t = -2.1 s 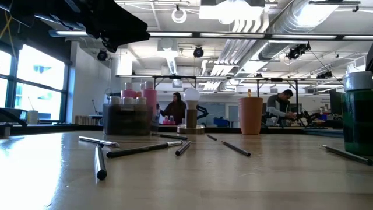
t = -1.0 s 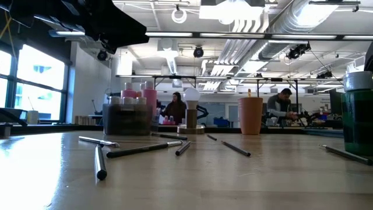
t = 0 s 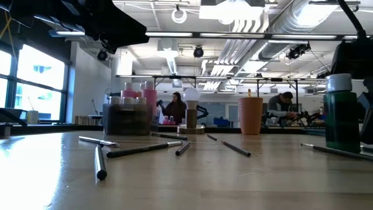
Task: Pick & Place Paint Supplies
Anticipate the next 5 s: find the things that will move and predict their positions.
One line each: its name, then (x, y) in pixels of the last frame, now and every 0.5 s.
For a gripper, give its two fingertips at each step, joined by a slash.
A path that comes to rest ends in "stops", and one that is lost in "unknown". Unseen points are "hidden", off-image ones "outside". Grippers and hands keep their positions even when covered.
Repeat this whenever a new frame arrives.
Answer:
green paint bottle: (341, 114) (333, 114) (325, 114) (314, 114) (299, 115) (288, 116) (282, 116) (271, 116) (258, 117) (245, 117) (245, 117)
black paintbrush: (339, 152) (331, 152) (322, 152) (317, 155) (317, 155) (320, 154) (323, 152) (327, 151) (330, 149) stops
robot's right gripper: (362, 140)/(362, 141) (346, 137)/(346, 137) (342, 155)/(342, 155) (324, 153)/(324, 153) (307, 151)/(307, 151) (296, 150)/(296, 150) (295, 151)/(295, 151) (279, 146)/(279, 146) (266, 142)/(266, 142) (254, 135)/(254, 135) (263, 139)/(263, 139)

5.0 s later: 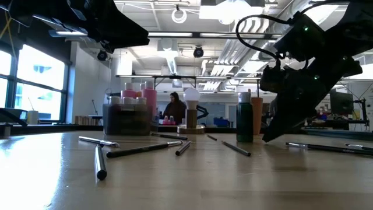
robot's left gripper: (151, 41)/(150, 34) (151, 41)/(150, 34) (151, 40)/(150, 33) (154, 29)/(154, 20) (184, 38)/(185, 31) (222, 57)/(225, 52) (239, 74)/(247, 71) (236, 86)/(246, 79) (240, 93)/(249, 88) (245, 100)/(256, 97) (242, 104)/(253, 101)
robot's right gripper: (263, 139)/(263, 139) (287, 114)/(287, 114) (282, 60)/(282, 60) (294, 37)/(294, 37) (304, 23)/(304, 23) (304, 22)/(304, 22) (301, 20)/(301, 20) (300, 18)/(300, 18) stops

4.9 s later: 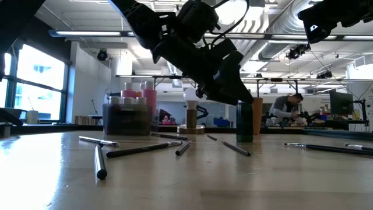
green paint bottle: (245, 117) (245, 117) (244, 117) (247, 108) (237, 92) (175, 53) (142, 50) (129, 70) (133, 82) (134, 97) hidden
robot's left gripper: (242, 105)/(252, 102) (243, 104)/(252, 101) (245, 102)/(251, 100) (245, 102)/(251, 100) (246, 74)/(251, 72) (176, 33)/(180, 32) (133, 45)/(137, 44) (130, 58)/(136, 58) (134, 68)/(139, 67) (134, 84)/(140, 84) (133, 99)/(139, 99)

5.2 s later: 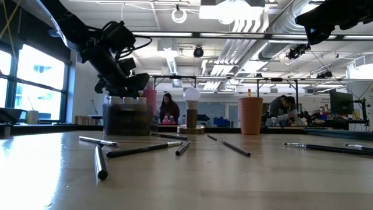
pink paint bottle: (149, 101) (149, 101) (157, 101) (158, 106) stops
robot's left gripper: (133, 102)/(139, 102) (133, 102)/(140, 102) (138, 83)/(144, 83) (138, 73)/(143, 72) (145, 70)/(145, 70) (151, 68)/(151, 68) (159, 59)/(159, 59) (164, 68)/(164, 68) (168, 85)/(168, 85) (164, 88)/(164, 88) (167, 92)/(170, 92)
robot's right gripper: (297, 22)/(297, 22) (297, 23)/(297, 23) (297, 24)/(297, 24) (297, 24)/(297, 24) (296, 18)/(296, 18) (288, 9)/(288, 9) (295, 21)/(295, 21) (292, 28)/(292, 28) (292, 47)/(292, 47) stops

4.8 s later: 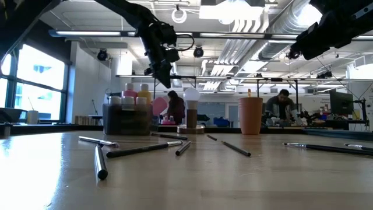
pink paint bottle: (158, 106) (158, 106) (158, 106) (158, 106) (158, 106) (158, 106) (159, 105) (160, 98) (156, 99) (150, 98) (143, 100)
robot's left gripper: (169, 89)/(170, 88) (166, 92)/(171, 92) (165, 97)/(170, 96) (164, 104)/(169, 103) (165, 104)/(170, 103) (166, 104)/(170, 103) (167, 103)/(171, 102) (169, 87)/(172, 87) (162, 89)/(165, 90) (156, 87)/(159, 87) (145, 87)/(149, 87)
robot's right gripper: (293, 49)/(293, 49) (293, 49)/(293, 49) (294, 49)/(294, 49) (294, 49)/(294, 49) (294, 49)/(294, 49) (295, 50)/(295, 50) (295, 50)/(295, 50) (295, 51)/(295, 51) (297, 55)/(297, 55) stops

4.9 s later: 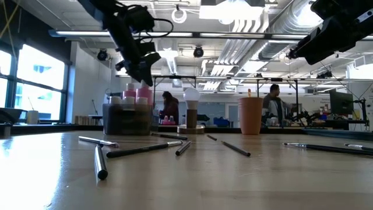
robot's left gripper: (146, 86)/(150, 86) (141, 85)/(145, 85) (139, 86)/(145, 86) (147, 75)/(154, 75) (164, 54)/(168, 47) (193, 33)/(193, 27) (261, 29)/(263, 20) (320, 35)/(322, 25) (366, 53)/outside outside outside
robot's right gripper: (297, 55)/(297, 55) (296, 55)/(296, 55) (297, 54)/(297, 54) (296, 54)/(296, 54) (296, 53)/(296, 53) (295, 40)/(295, 40) (306, 31)/(306, 31) stops

